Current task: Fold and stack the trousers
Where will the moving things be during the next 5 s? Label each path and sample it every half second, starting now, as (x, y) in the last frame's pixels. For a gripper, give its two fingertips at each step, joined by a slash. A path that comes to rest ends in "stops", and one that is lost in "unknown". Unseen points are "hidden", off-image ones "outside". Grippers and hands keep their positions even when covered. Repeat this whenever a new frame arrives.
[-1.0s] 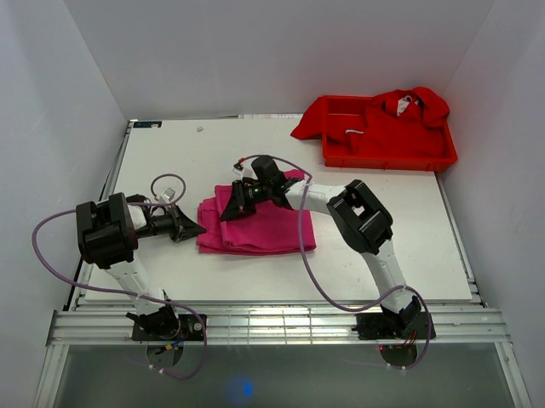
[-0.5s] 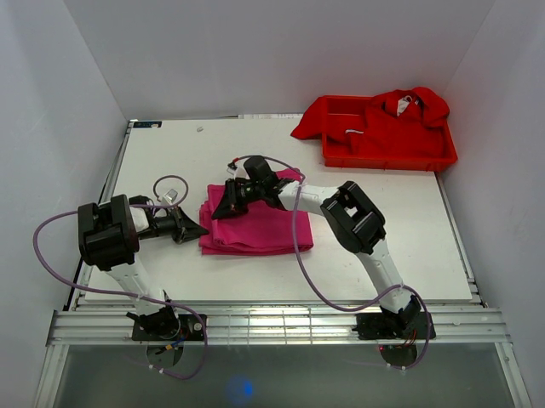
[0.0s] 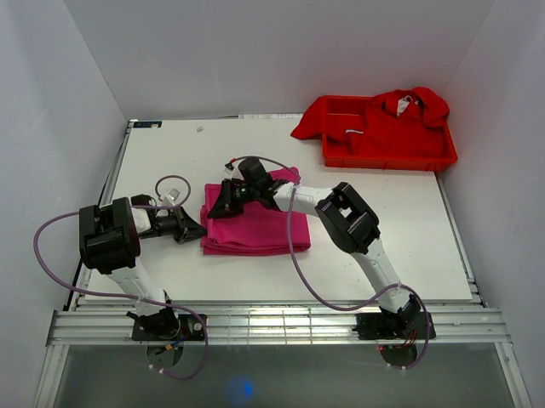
robot's left gripper: (209, 233)/(209, 233) (209, 233)/(209, 233) (210, 233)/(210, 233) (211, 232)/(211, 232) (211, 232)/(211, 232) (180, 226)/(191, 218) (183, 195)/(188, 193) (219, 231)/(220, 229) (208, 226)/(210, 223) (215, 193)/(217, 191) (208, 184)/(213, 180)
robot's right gripper: (208, 217)/(208, 217) (206, 220)/(206, 220) (205, 220)/(205, 220) (205, 221)/(205, 221) (204, 221)/(204, 221) (199, 216)/(203, 218) (228, 185)/(238, 187) (262, 237)/(272, 242) (261, 226)/(270, 230) (271, 176)/(276, 180) (272, 169)/(280, 173)

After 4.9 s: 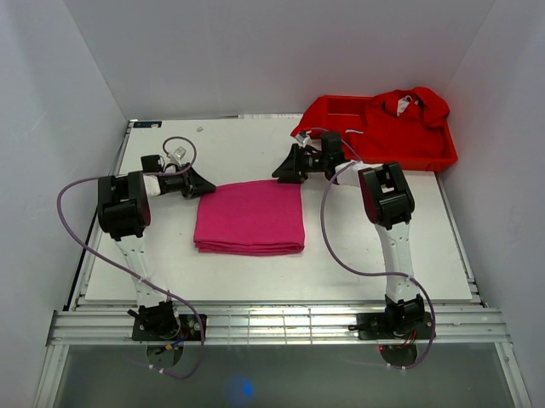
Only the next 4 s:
pink folded trousers: (250, 218) (251, 215) (252, 215) (223, 191) (193, 166) (167, 145) (163, 142) stops
robot's left gripper: (215, 189)/(216, 187) (212, 164)/(223, 164) (241, 228)/(260, 228) (225, 202)/(243, 198) (177, 175)/(193, 169) (153, 160)/(169, 155) (153, 157)/(170, 152) (153, 135)/(177, 131) (154, 137)/(183, 140)
robot's right gripper: (272, 175)/(277, 180) (281, 157)/(293, 156) (322, 201)/(341, 197) (332, 200)/(351, 197) (333, 201)/(352, 200) (333, 200)/(352, 199) (333, 199)/(352, 197) (338, 190)/(358, 187) (347, 190)/(368, 183)

